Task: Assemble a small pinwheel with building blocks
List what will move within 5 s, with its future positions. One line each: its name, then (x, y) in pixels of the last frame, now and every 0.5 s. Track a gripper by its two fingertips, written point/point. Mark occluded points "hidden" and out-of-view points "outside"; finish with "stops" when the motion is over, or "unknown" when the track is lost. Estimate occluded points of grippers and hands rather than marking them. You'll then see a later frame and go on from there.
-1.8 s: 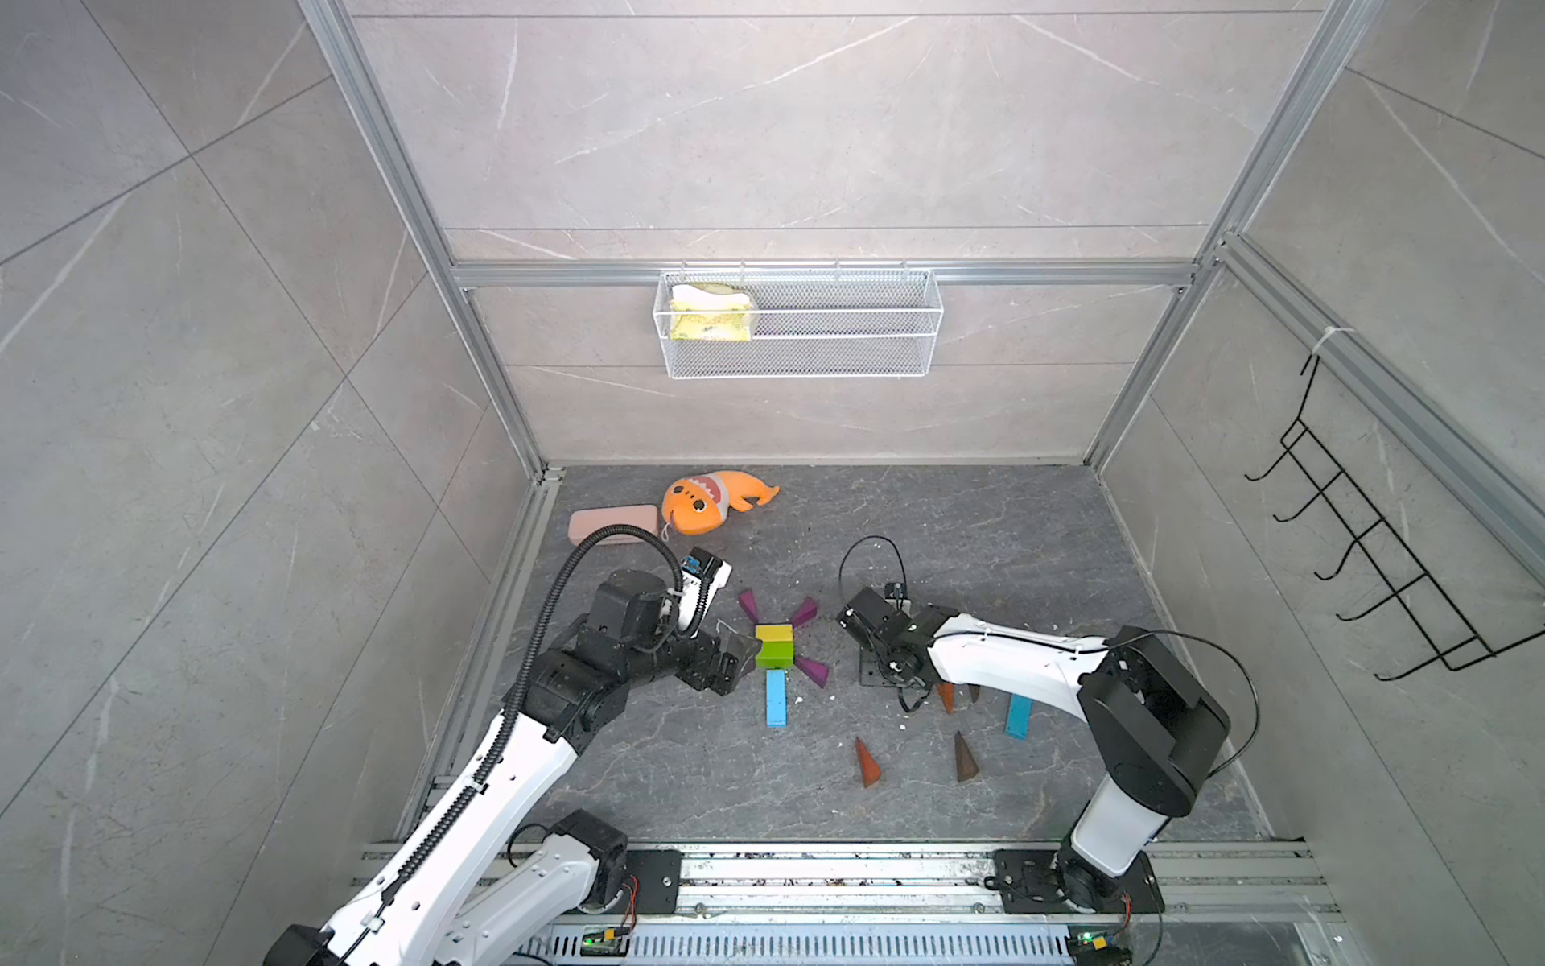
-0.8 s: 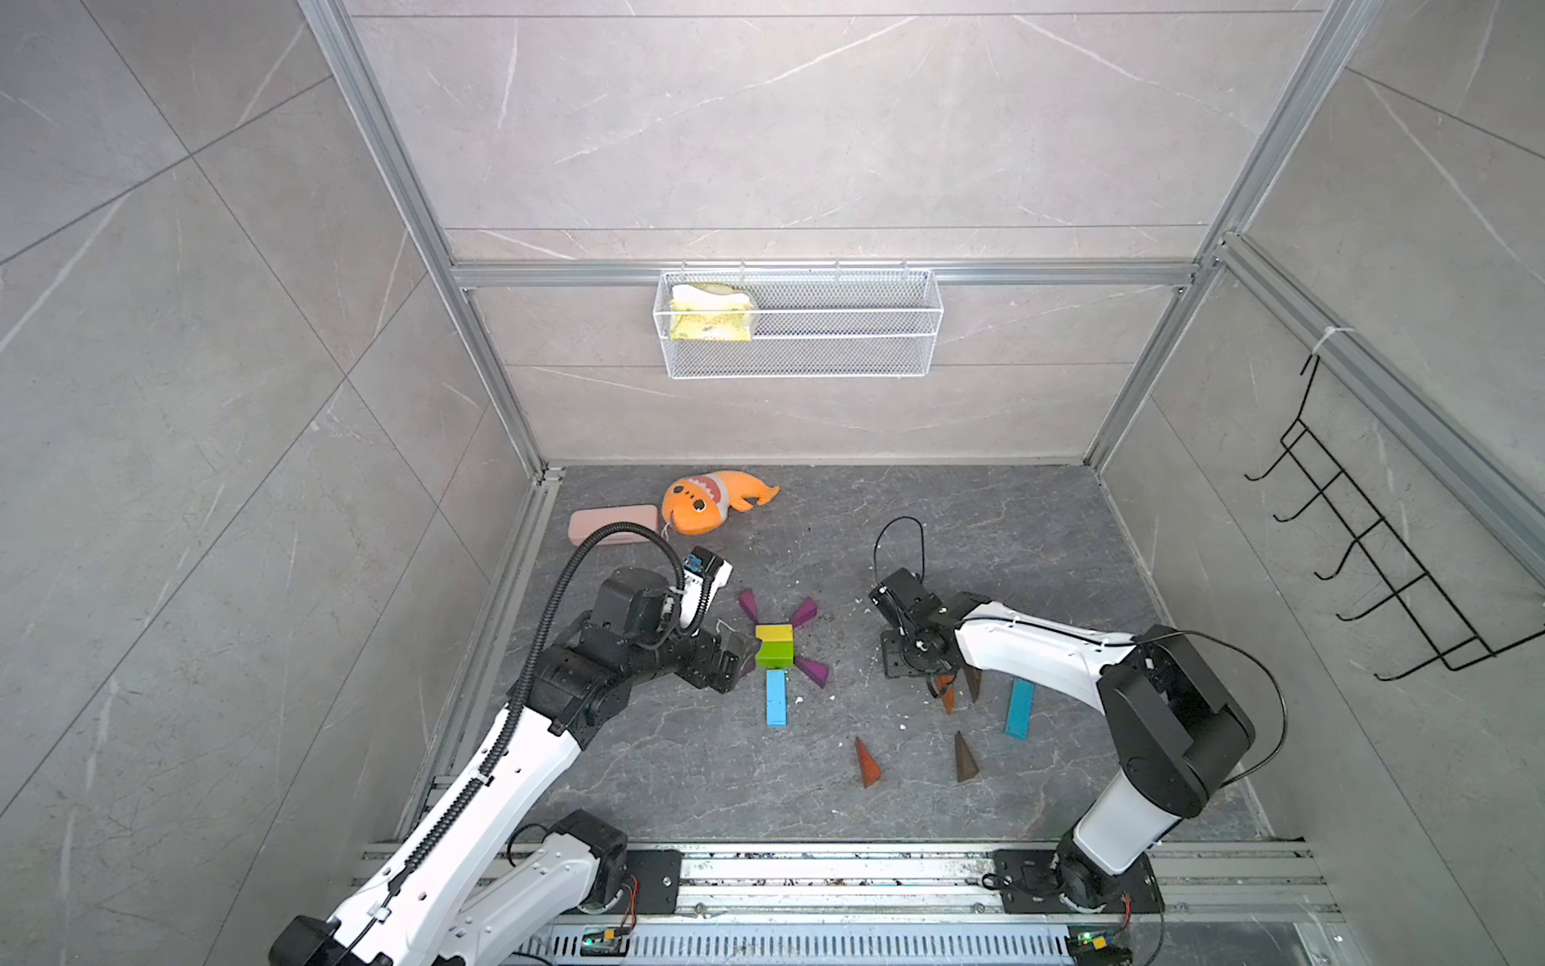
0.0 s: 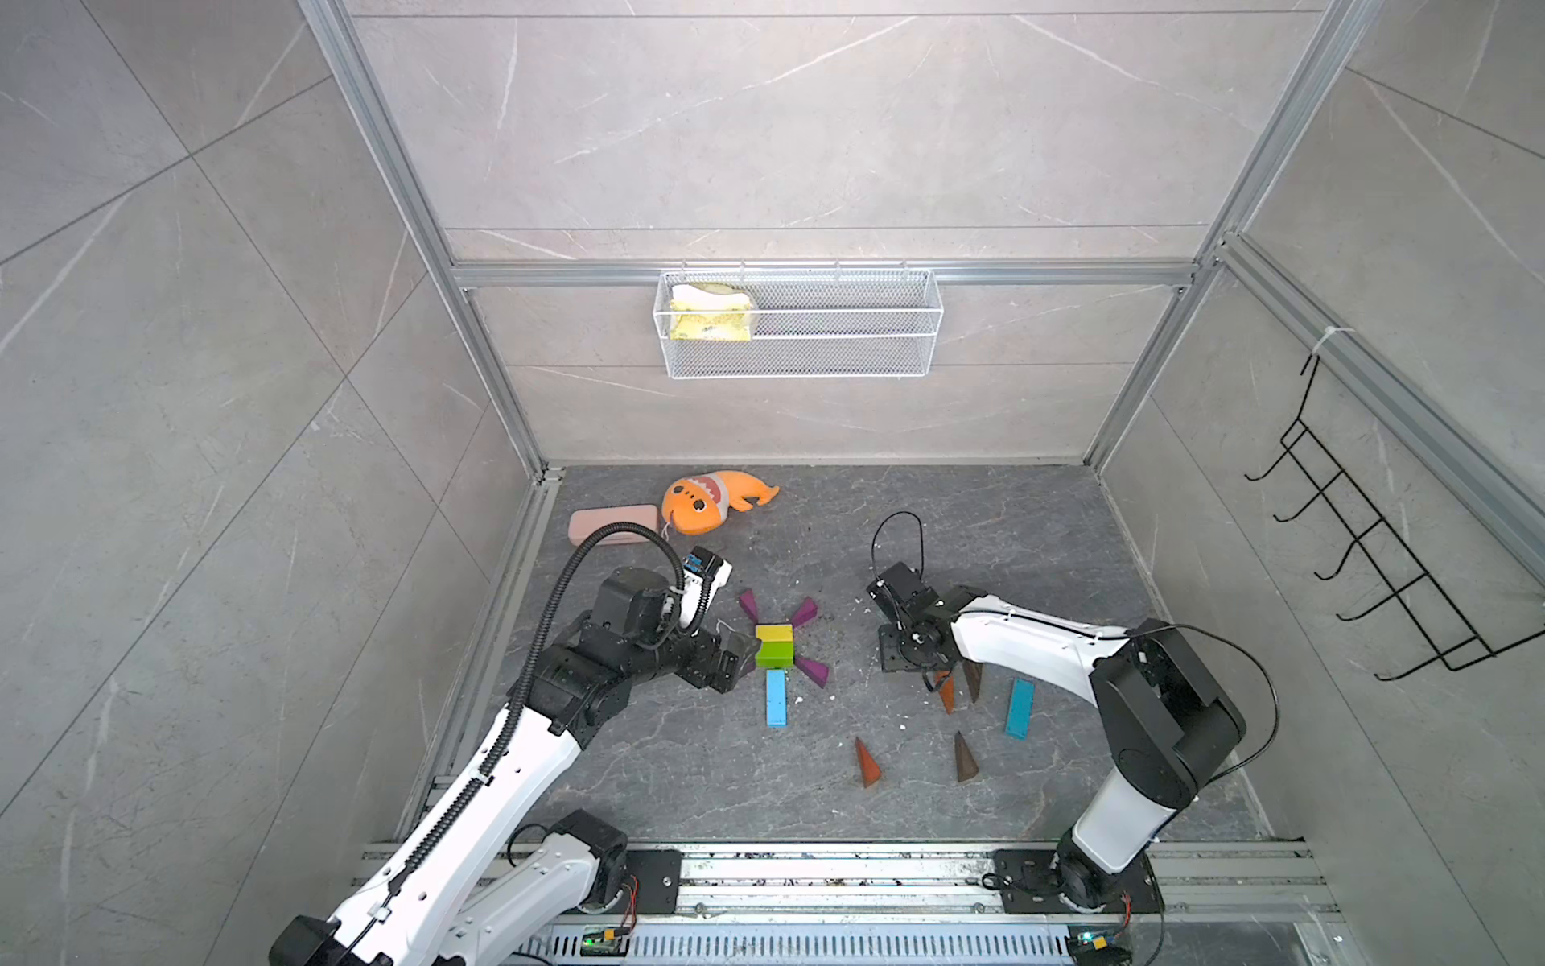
left gripper: (722, 688)/(734, 667) (722, 688)/(734, 667) (722, 688)/(734, 667) (722, 688)/(734, 667) (722, 688)/(734, 667) (727, 693)/(741, 670) (737, 705)/(755, 680) (746, 717)/(765, 691) stops
right gripper: (884, 659)/(929, 662) (882, 659)/(929, 662) (877, 659)/(934, 662) (890, 656)/(941, 659) (916, 667)/(956, 671) (932, 691)/(971, 695) (929, 693)/(970, 696) (922, 688)/(963, 691) (927, 686)/(958, 686) (931, 686)/(957, 685) (928, 677)/(950, 675)

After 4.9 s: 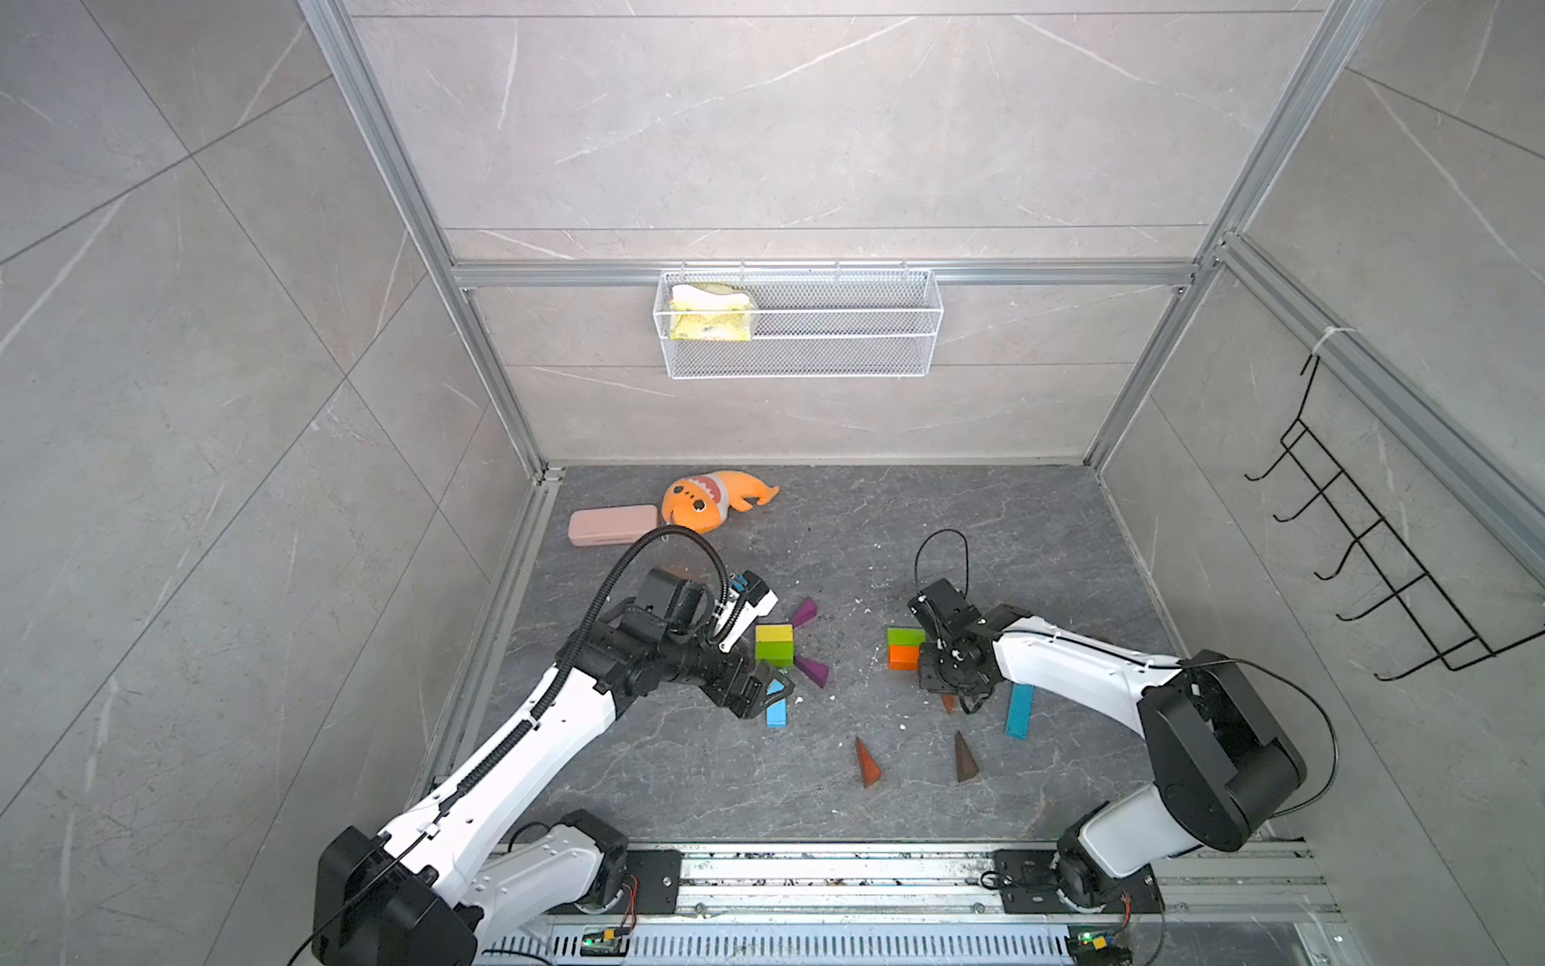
orange-brown wedge block: (946, 691) (915, 647) (884, 604) (869, 597) hidden hidden hidden (879, 613) stops
right gripper: (934, 686)/(956, 683) (903, 644)/(923, 639) (872, 601)/(891, 594) (859, 599)/(879, 589) (862, 611)/(881, 601) stops

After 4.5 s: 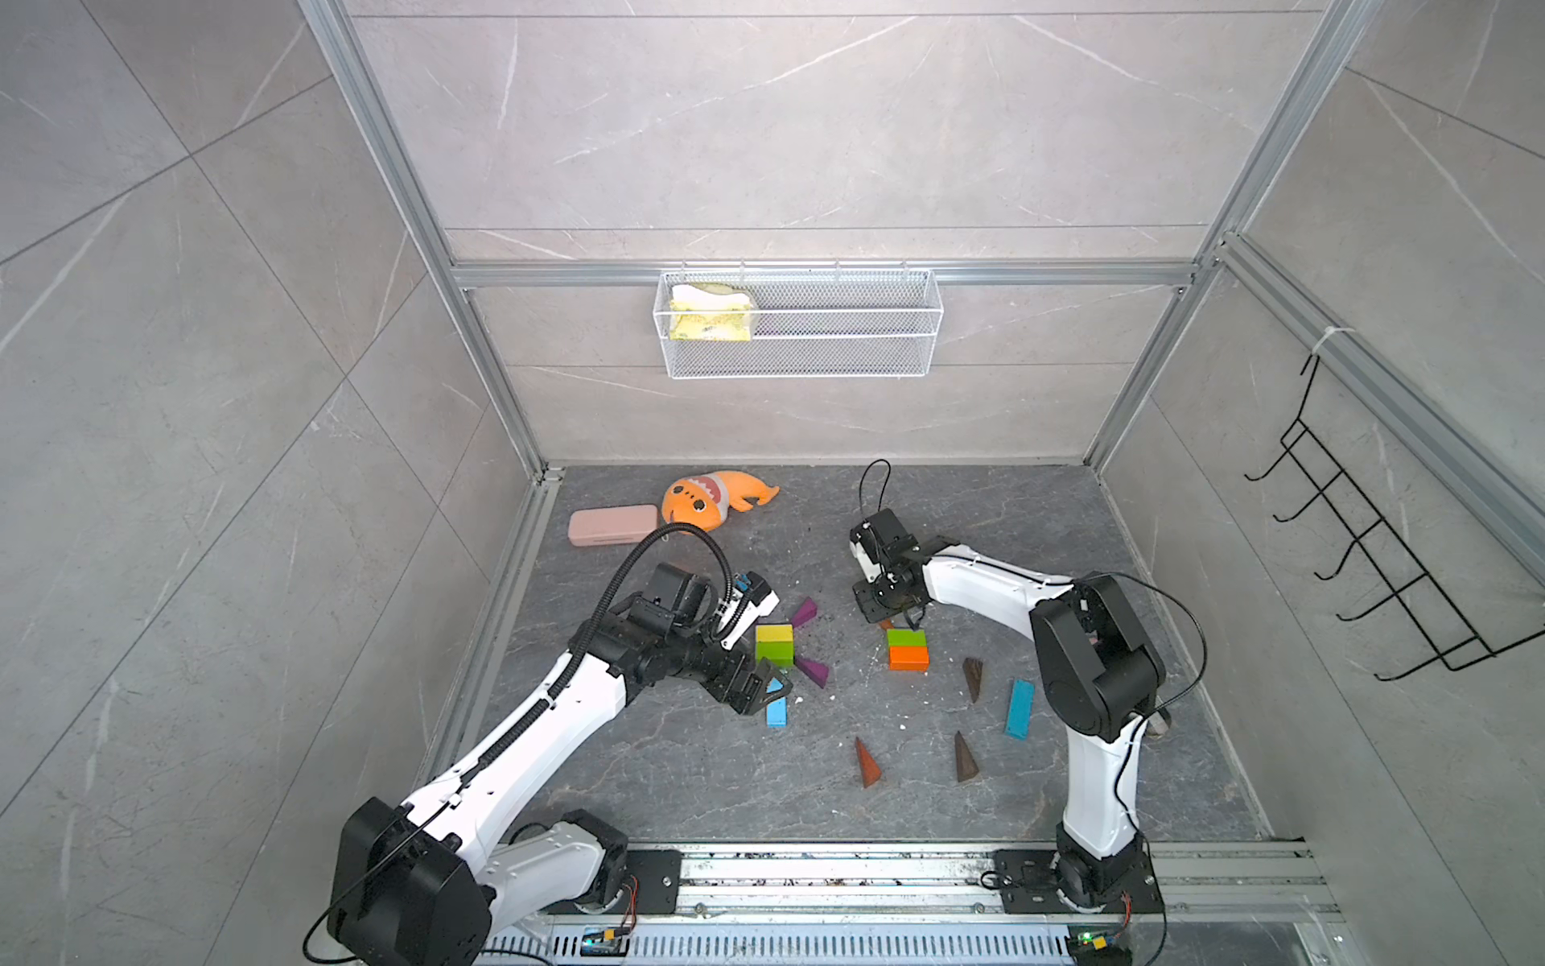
dark brown wedge block: (973, 679) (973, 679) (973, 679) (973, 679) (973, 679) (973, 679) (973, 679) (973, 678) (971, 677) (960, 652) (948, 625)
right gripper: (867, 618)/(886, 609) (866, 618)/(887, 607) (865, 618)/(888, 605) (869, 615)/(895, 603) (909, 625)/(939, 621) (955, 663)/(987, 666) (955, 667)/(987, 668) (958, 666)/(984, 666) (958, 664)/(981, 664) (950, 639)/(972, 643) (941, 610)/(963, 620)

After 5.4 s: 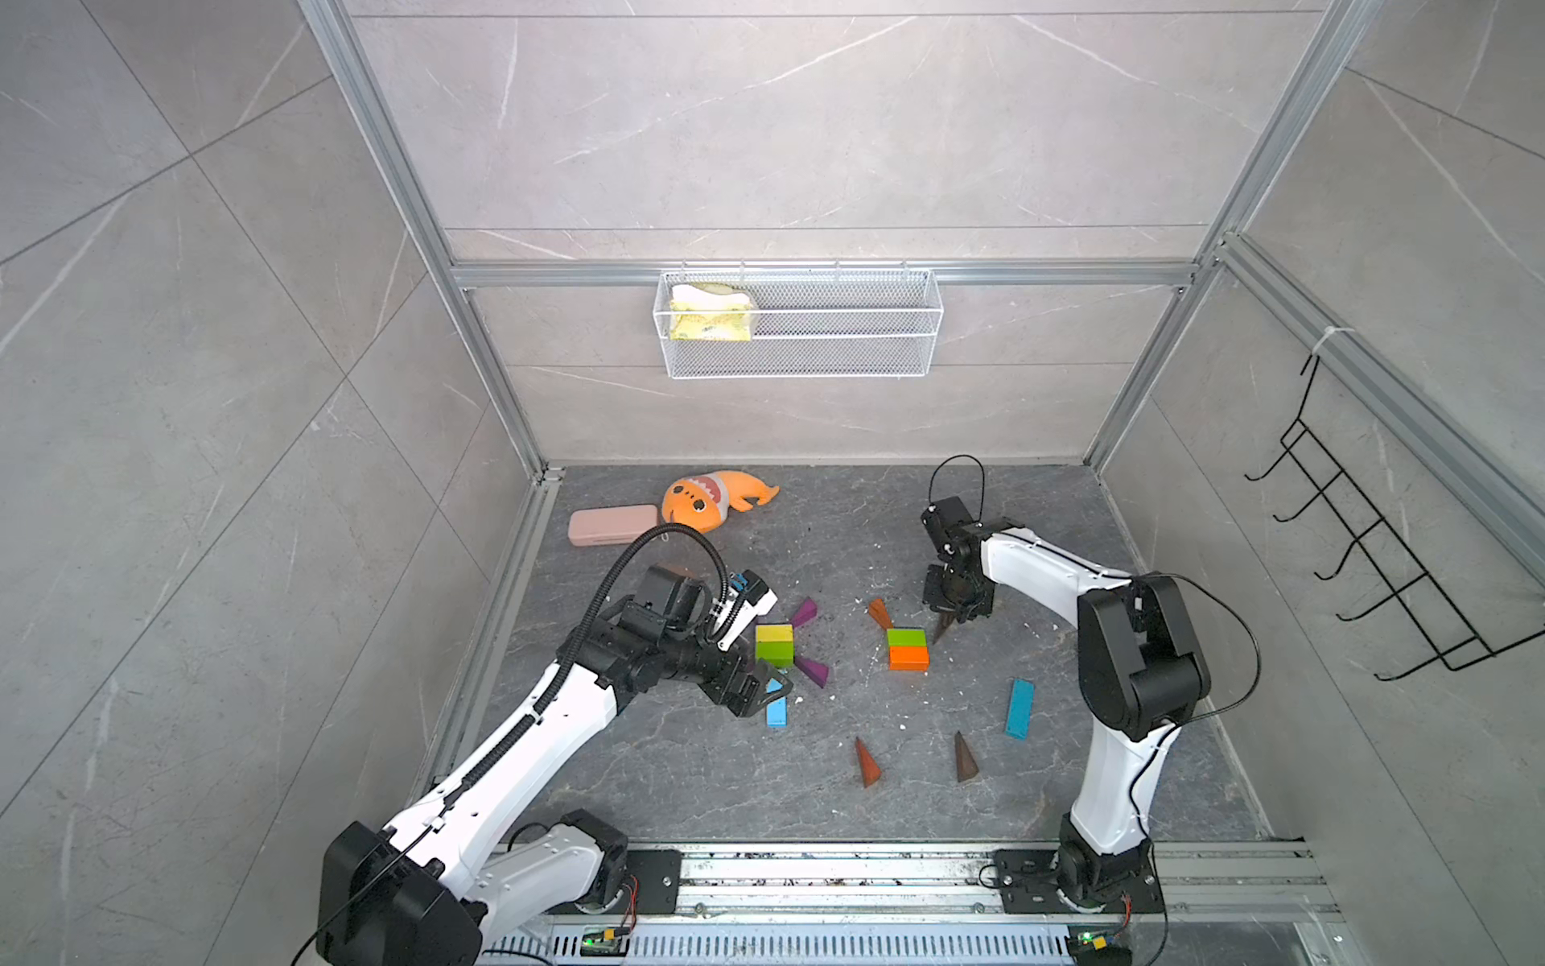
right gripper: (937, 606)/(958, 618) (934, 601)/(956, 613) (934, 599)/(956, 611) (927, 598)/(962, 612) (926, 595)/(970, 616) (925, 598)/(973, 619) (921, 608)/(967, 622) (915, 616)/(961, 628) (916, 622)/(962, 634) (920, 624)/(966, 638) (929, 697)/(977, 712)

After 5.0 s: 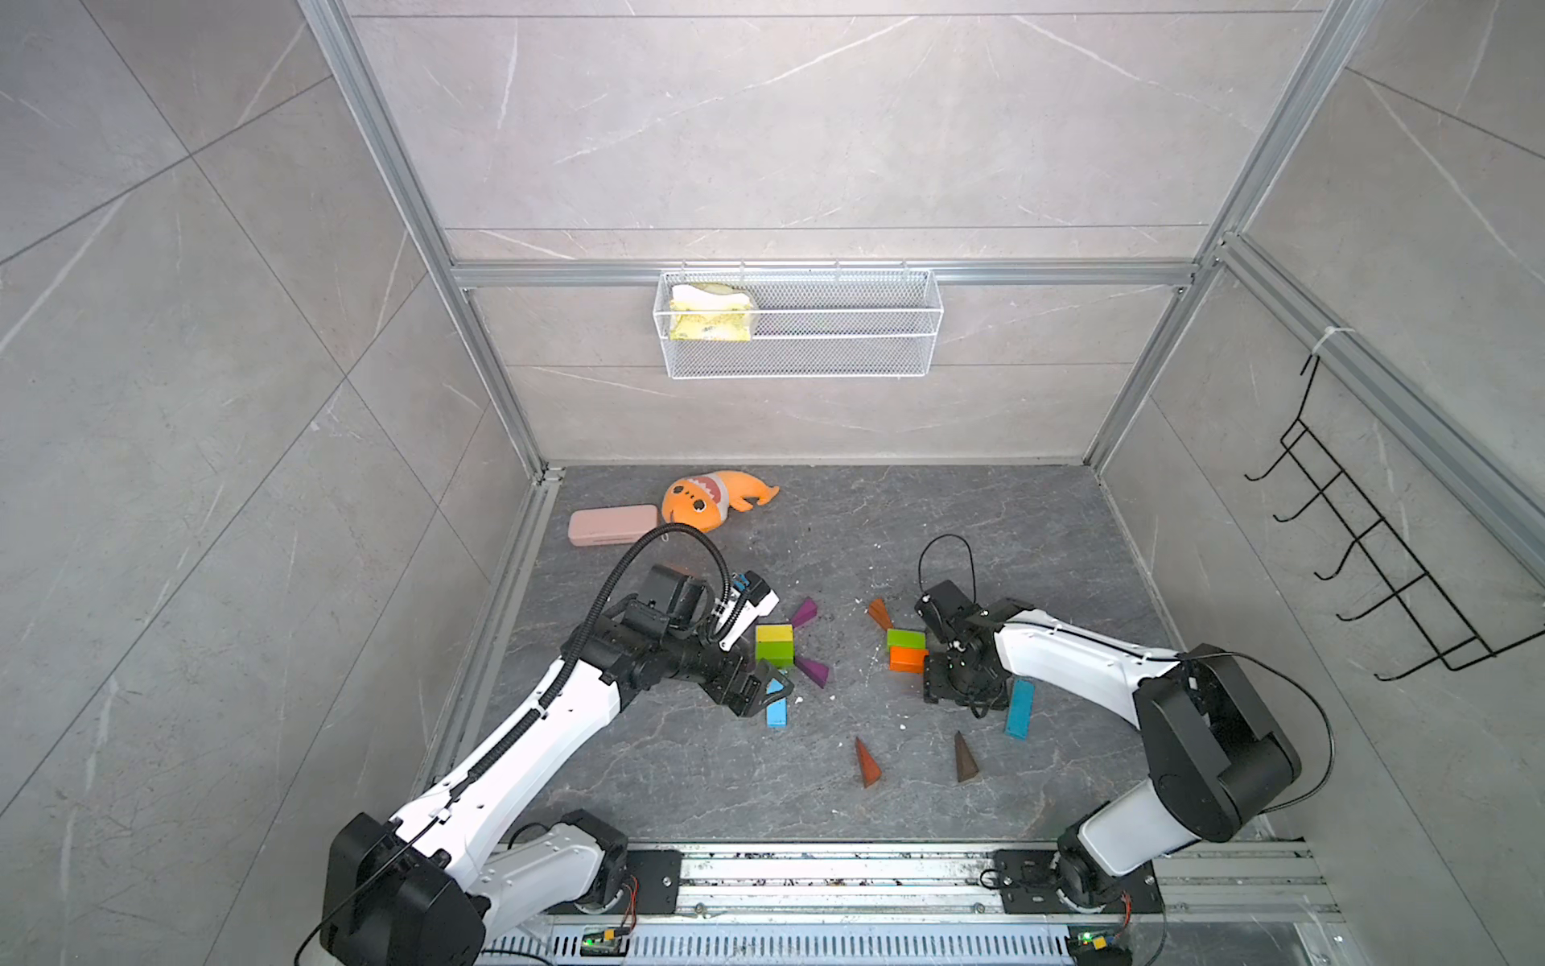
left gripper: (741, 715)/(760, 688) (741, 715)/(760, 688) (741, 715)/(760, 688) (741, 715)/(760, 688) (756, 710)/(777, 692) (812, 737)/(854, 743) (837, 770)/(892, 770) (846, 780)/(899, 778) (857, 784)/(887, 782) (858, 783)/(882, 781) (841, 752)/(863, 756)
right gripper: (929, 698)/(978, 712) (920, 683)/(968, 700) (920, 680)/(969, 698) (920, 677)/(970, 696) (936, 633)/(955, 653) (933, 662)/(946, 686) (938, 702)/(957, 725) (947, 697)/(964, 727) (949, 696)/(966, 727) (945, 697)/(962, 729) (934, 703)/(953, 728)

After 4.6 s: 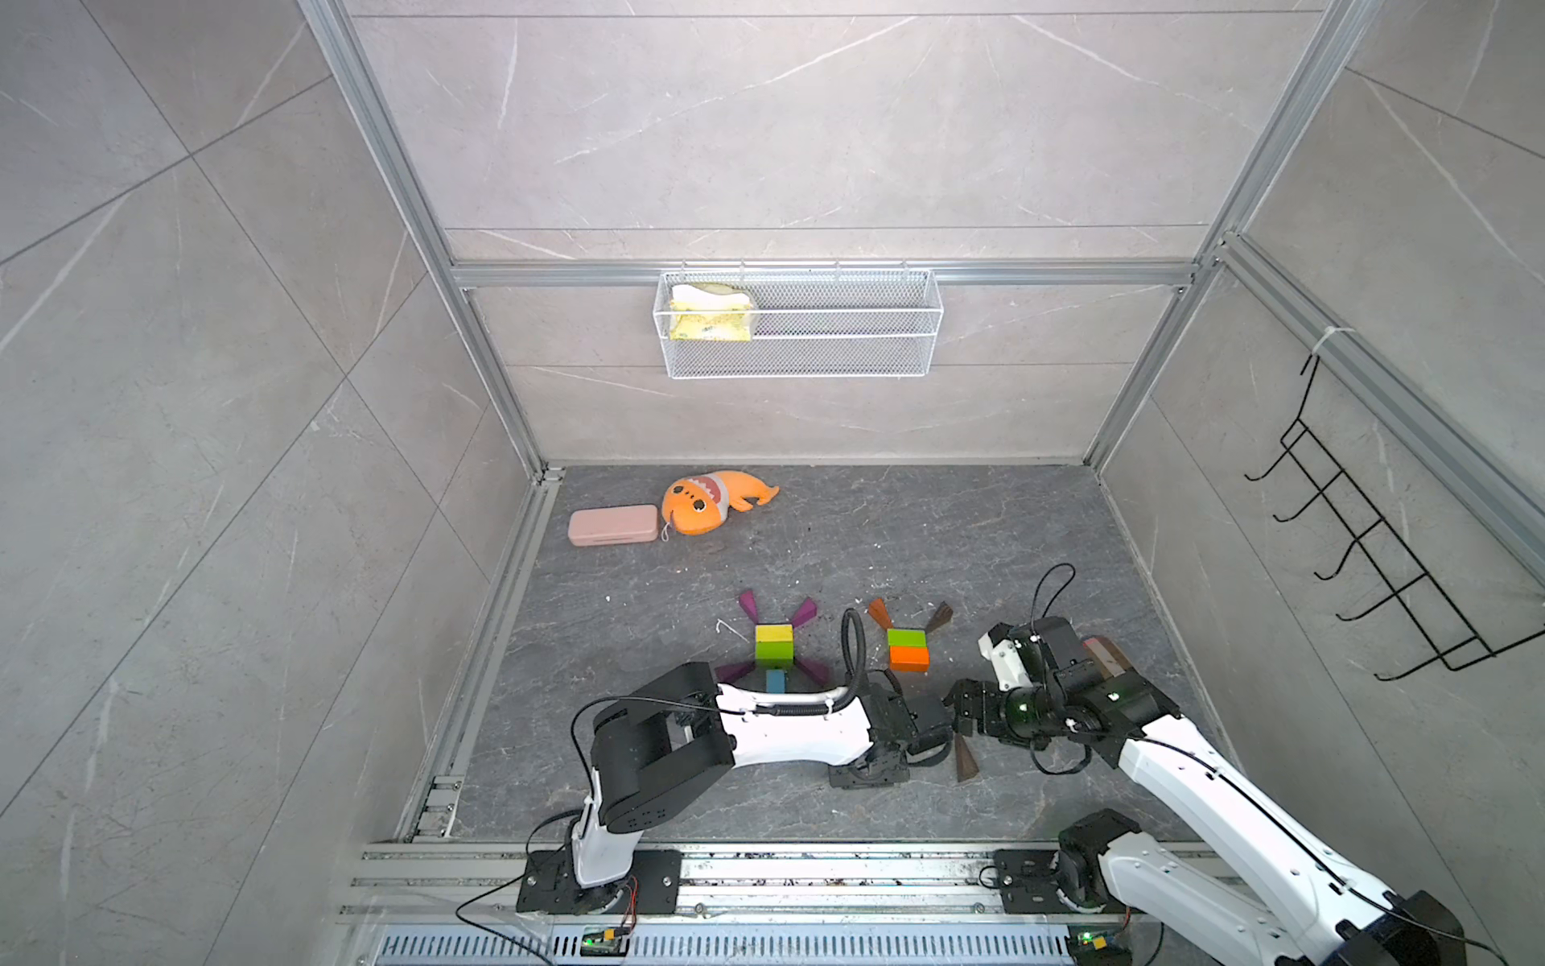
left gripper: (857, 782)/(881, 780) (837, 744)/(859, 750) (837, 702)/(855, 709) (842, 688)/(858, 695) (847, 681)/(862, 688) (851, 679)/(865, 686) (855, 676)/(869, 683) (855, 681)/(869, 688) (857, 681)/(874, 688) (852, 681)/(879, 688) (835, 677)/(864, 688)
right gripper: (944, 698)/(961, 729) (932, 704)/(951, 727) (918, 713)/(943, 739) stops

